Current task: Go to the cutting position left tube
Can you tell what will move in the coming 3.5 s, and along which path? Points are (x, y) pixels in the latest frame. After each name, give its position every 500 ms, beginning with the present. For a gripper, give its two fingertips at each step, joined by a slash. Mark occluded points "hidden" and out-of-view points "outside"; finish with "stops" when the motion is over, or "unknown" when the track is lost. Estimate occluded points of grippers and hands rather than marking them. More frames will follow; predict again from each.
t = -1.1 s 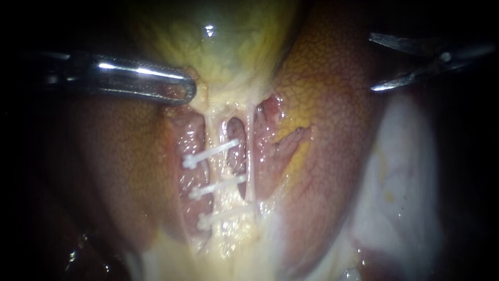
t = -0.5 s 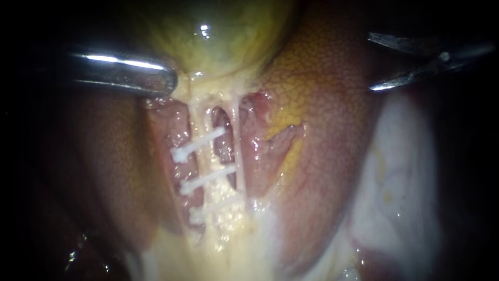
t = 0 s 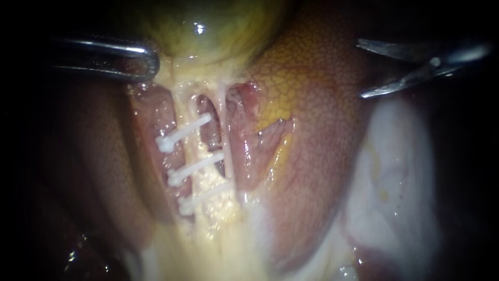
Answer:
right gripper: (356, 43)/(361, 96) (293, 80)/(301, 133) (233, 116)/(245, 166) (212, 128)/(221, 175) (198, 127)/(204, 169) (175, 137)/(187, 178) (150, 149)/(170, 190) (129, 158)/(156, 200)

